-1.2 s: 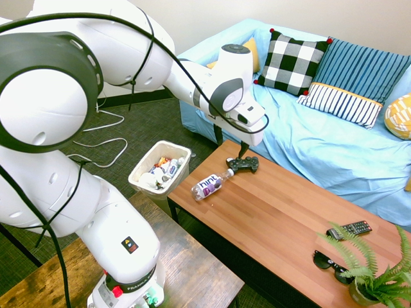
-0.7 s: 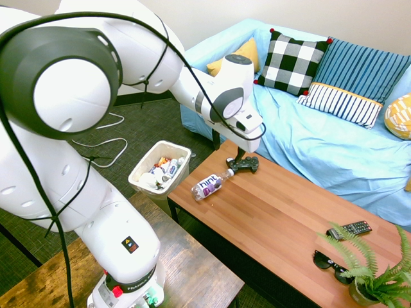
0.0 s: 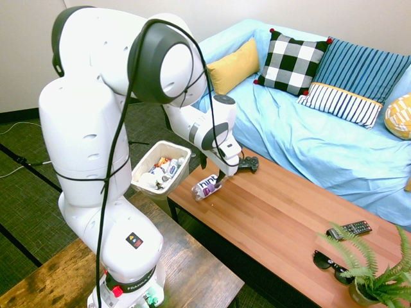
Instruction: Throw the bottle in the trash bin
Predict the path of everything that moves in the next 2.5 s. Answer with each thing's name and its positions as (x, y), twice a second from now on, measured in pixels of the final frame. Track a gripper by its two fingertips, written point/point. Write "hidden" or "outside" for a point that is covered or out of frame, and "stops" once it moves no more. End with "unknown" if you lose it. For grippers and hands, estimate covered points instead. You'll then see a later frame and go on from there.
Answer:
clear plastic Hint bottle: (211, 185) (211, 185) (211, 184) (212, 184) (195, 156) (162, 144)
robot gripper: (204, 169)/(218, 182) (204, 177)/(218, 188) (206, 177)/(217, 188) (209, 177)/(217, 187) (192, 149)/(202, 158) (159, 137)/(170, 144)

